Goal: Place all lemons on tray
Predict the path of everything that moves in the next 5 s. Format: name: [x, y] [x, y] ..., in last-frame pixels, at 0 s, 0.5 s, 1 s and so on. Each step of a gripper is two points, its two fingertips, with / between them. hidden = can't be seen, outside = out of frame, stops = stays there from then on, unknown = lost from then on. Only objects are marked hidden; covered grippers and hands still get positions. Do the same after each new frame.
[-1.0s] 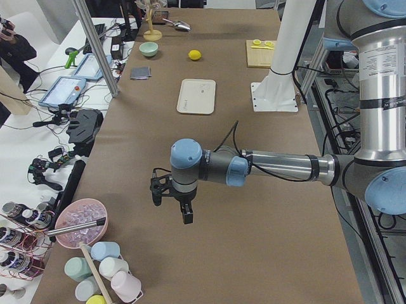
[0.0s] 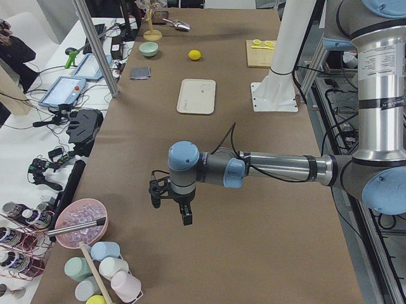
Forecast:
yellow lemon: [195, 55] [195, 55] [195, 55] [195, 55] [195, 55] [195, 55] [194, 55] [192, 56] [190, 56] [191, 61] [194, 71]
green lemon: hidden hidden hidden [193, 160] [193, 160] [193, 160] [193, 160] [193, 160] [193, 160] [193, 158] [192, 146]
left gripper: [188, 225]/[187, 222] [185, 213]/[185, 210] [180, 189]/[180, 186] [176, 165]/[176, 162] [177, 161]/[178, 157] [181, 165]/[182, 161] [185, 168]/[186, 164] [187, 168]/[188, 162] [189, 167]/[190, 161] [192, 164]/[193, 157] [191, 151]/[192, 144]
right gripper: outside [196, 18]/[196, 17] [193, 30]/[193, 28] [189, 41]/[189, 39] [190, 48]/[190, 45] [193, 53]/[193, 50] [195, 57]/[194, 53] [193, 58]/[192, 54] [192, 59]/[191, 54] [193, 64]/[192, 59] [198, 72]/[196, 69]

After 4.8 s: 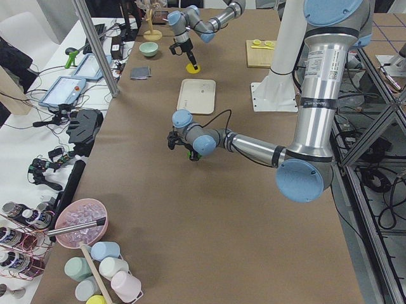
yellow lemon: [193, 68] [196, 76] hidden hidden hidden hidden hidden hidden [197, 81] stops
green lemon: [194, 155] [187, 131] [191, 116] [195, 103] [198, 96] [198, 97] stops
left gripper: [194, 160]/[195, 153] [186, 136]/[187, 130] [190, 121]/[192, 115] [196, 107]/[197, 102] [197, 101]/[198, 96] [192, 105]/[193, 101] [187, 110]/[187, 106] [178, 127]/[177, 123] [163, 165]/[161, 161] [165, 191]/[163, 187] [171, 211]/[169, 207]
right gripper: [197, 70]/[195, 66] [199, 77]/[197, 73] [199, 79]/[197, 75] [199, 81]/[197, 77] [198, 75]/[197, 71] [198, 61]/[197, 57] [198, 46]/[196, 42] [198, 32]/[197, 29] [198, 21]/[198, 19] outside outside

